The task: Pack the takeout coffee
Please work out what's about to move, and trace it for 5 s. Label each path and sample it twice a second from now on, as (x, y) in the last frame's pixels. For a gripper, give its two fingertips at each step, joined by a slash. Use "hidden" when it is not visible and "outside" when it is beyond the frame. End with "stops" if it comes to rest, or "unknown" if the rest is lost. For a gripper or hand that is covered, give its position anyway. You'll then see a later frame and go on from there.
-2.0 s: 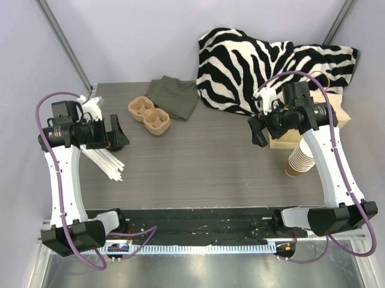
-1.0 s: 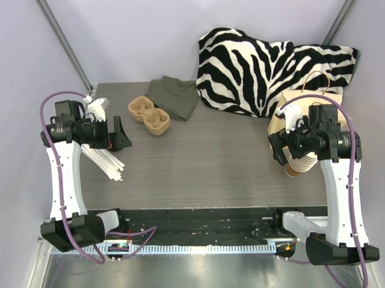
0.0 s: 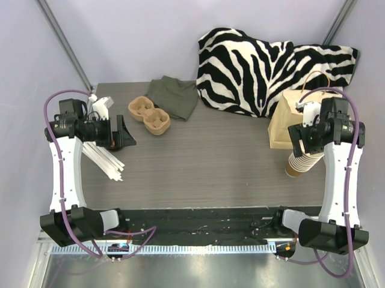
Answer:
brown paper cup: (309, 154) (309, 154) (309, 154) (309, 154) (309, 154) (309, 154) (309, 150) (311, 145) (314, 137) (309, 126) (269, 122)
robot's left gripper: (119, 142)/(136, 142) (126, 143)/(141, 142) (125, 140)/(141, 139) (124, 141)/(141, 140) (125, 142)/(141, 140) (125, 141)/(141, 140) (125, 141)/(142, 140) (125, 142)/(142, 141) (127, 141)/(144, 140) (129, 140)/(145, 139) (126, 138)/(143, 135)
robot's right gripper: (296, 154)/(317, 149) (301, 143)/(318, 140) (303, 143)/(315, 141) (303, 149)/(306, 148) (303, 138)/(307, 137) (297, 146)/(306, 143) (301, 147)/(302, 147) (303, 143)/(304, 143) (310, 139)/(311, 138) (311, 129)/(312, 129) (273, 127)/(274, 126)

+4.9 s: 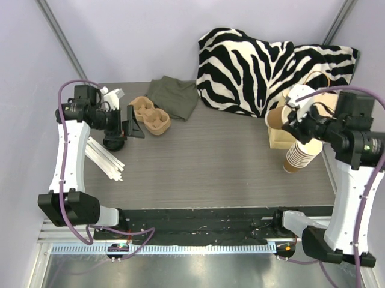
brown paper cup: (278, 118) (223, 147) (206, 151) (197, 152) stops
black cup lid: (114, 141) (114, 141) (114, 141) (114, 141) (114, 141) (114, 141) (114, 141) (114, 141) (114, 141) (110, 137) (125, 111)
robot's left gripper: (127, 138)/(144, 135) (116, 143)/(136, 139) (108, 144)/(127, 136) (110, 146)/(127, 137) (109, 143)/(127, 135) (97, 136)/(116, 136) (110, 141)/(121, 147) (112, 144)/(121, 149) (115, 145)/(120, 148) (116, 141)/(116, 142) (133, 114)/(133, 114)
robot's right gripper: (283, 125)/(284, 124) (226, 150)/(226, 149) (198, 160)/(199, 159) (196, 159)/(196, 157) (193, 161)/(194, 149) (195, 138)/(204, 120) (196, 143)/(206, 130) (195, 144)/(205, 131) (195, 144)/(206, 131) (195, 143)/(205, 130) (197, 130)/(209, 120)

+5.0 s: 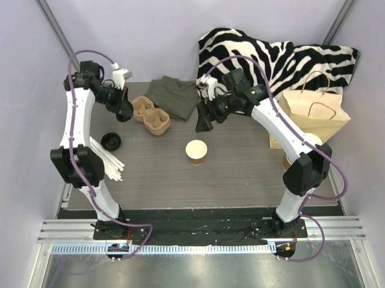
black cup lid: (125, 112) (146, 86) (160, 88) (170, 95) (173, 97) (173, 97) (173, 97) (173, 97) stops
robot's left gripper: (133, 114)/(133, 114) (152, 82)/(152, 82) (160, 88)/(160, 88) (169, 98)/(169, 98) (170, 99)/(169, 99) stops
robot's right gripper: (197, 130)/(209, 120) (194, 105)/(200, 101) (183, 89)/(185, 84) (181, 90)/(184, 85) (181, 92)/(182, 88) (178, 94)/(179, 91) (178, 92)/(179, 92) (178, 93)/(179, 91) (178, 91)/(178, 91) (179, 92)/(179, 91) (183, 93)/(183, 93)

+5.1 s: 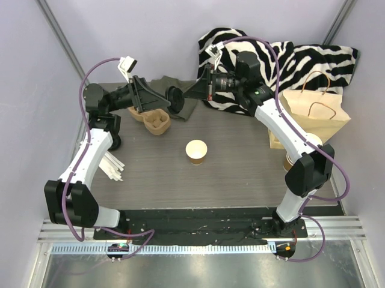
black cup lid: (174, 100) (192, 121) (204, 144) (199, 146) (197, 146) (196, 148) stops
robot's left gripper: (172, 101)/(169, 102) (146, 111)/(158, 111) (133, 117)/(152, 117) (136, 122)/(154, 122) (136, 125)/(154, 124) (137, 126)/(154, 125) (139, 128)/(156, 127) (160, 140)/(170, 139) (164, 136)/(174, 135) (171, 140)/(179, 140) (180, 144)/(185, 144)
robot's right gripper: (184, 95)/(184, 95) (201, 114)/(201, 114) (211, 136)/(211, 136) (204, 137)/(205, 137) (202, 137)/(202, 137) (202, 139)/(202, 139) (201, 140)/(202, 140) (201, 142)/(202, 141) (198, 140)/(203, 134) (201, 137)/(202, 137) (195, 147)/(195, 147)

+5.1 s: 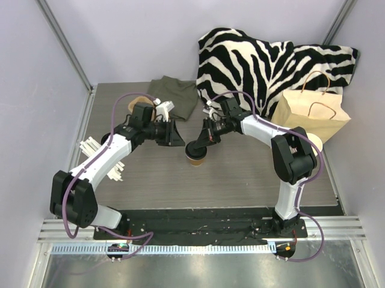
robot's left gripper: (181, 143)/(185, 144) (190, 146)/(191, 147) (189, 153)/(189, 154) (191, 148)/(192, 148) (199, 153)/(200, 153) (198, 156)/(198, 156) (197, 147)/(198, 147) (199, 156)/(200, 156) (196, 144)/(196, 144) (191, 138)/(192, 138) (192, 139)/(192, 140)

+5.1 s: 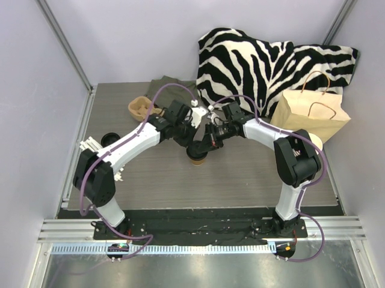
robot's right gripper: (198, 153)/(198, 153) (198, 152)/(198, 152) (199, 146)/(199, 146) (197, 148)/(197, 148) (193, 145)/(193, 145) (193, 149)/(193, 149) (193, 149)/(193, 149) (193, 149)/(193, 150) (193, 150)/(193, 150) (190, 142)/(190, 143) (202, 144)/(203, 144)

